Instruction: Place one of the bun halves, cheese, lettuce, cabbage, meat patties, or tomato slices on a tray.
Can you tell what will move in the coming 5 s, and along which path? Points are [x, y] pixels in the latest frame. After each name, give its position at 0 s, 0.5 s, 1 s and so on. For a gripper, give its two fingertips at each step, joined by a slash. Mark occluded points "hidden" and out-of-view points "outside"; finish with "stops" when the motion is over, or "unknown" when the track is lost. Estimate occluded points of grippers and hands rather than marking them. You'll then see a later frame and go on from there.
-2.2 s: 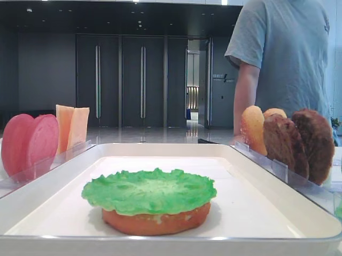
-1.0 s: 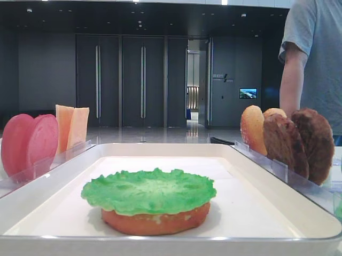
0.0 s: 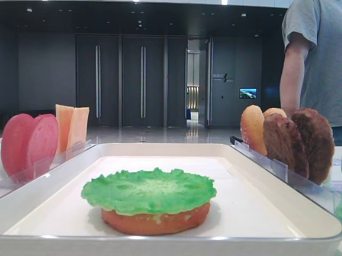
robot's left gripper: outside outside outside outside outside [7, 54]/[39, 54] [19, 73]/[52, 73] [24, 92]/[58, 91] [27, 103]/[61, 103] [27, 116]/[61, 116] [26, 130]/[60, 131]

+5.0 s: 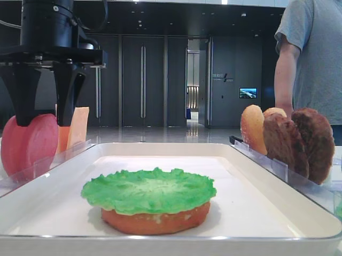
red tomato slice: [42, 146] [42, 146] [42, 146] [42, 146] [41, 147] [41, 147] [44, 137] [60, 110] [86, 101] [111, 86] [138, 68]
robot's left gripper: [26, 130]/[60, 131] [26, 130]/[56, 131] [26, 130]/[56, 131] [28, 129]/[49, 131] [35, 130]/[40, 130] [34, 130]/[39, 130] [39, 119]/[44, 119] [53, 91]/[58, 90] [75, 80]/[81, 79] [100, 66]/[105, 64] [124, 48]/[129, 44]

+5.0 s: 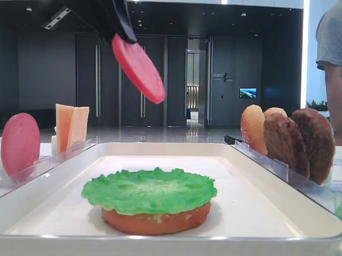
red tomato slice: [138, 68] [166, 47] [163, 87] [164, 114] [165, 131] [167, 145] [173, 154] [171, 165] [166, 175] [161, 185] [161, 185]
robot's left gripper: [124, 48]/[129, 44] [148, 28]/[152, 23] [141, 66]/[145, 60] [142, 94]/[145, 89] [144, 115]/[148, 110] [148, 131]/[152, 126] [154, 142]/[158, 137] [149, 148]/[154, 142] [131, 167]/[167, 128] [113, 156]/[153, 118] [82, 136]/[122, 108]

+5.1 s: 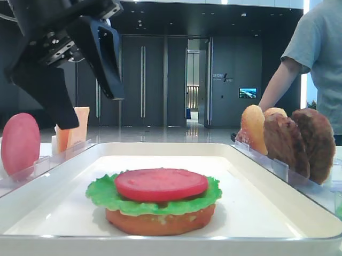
robot's left gripper: [74, 131]/[114, 105] [32, 119]/[74, 102] [10, 95]/[49, 86] outside/[19, 77] outside outside outside outside stops

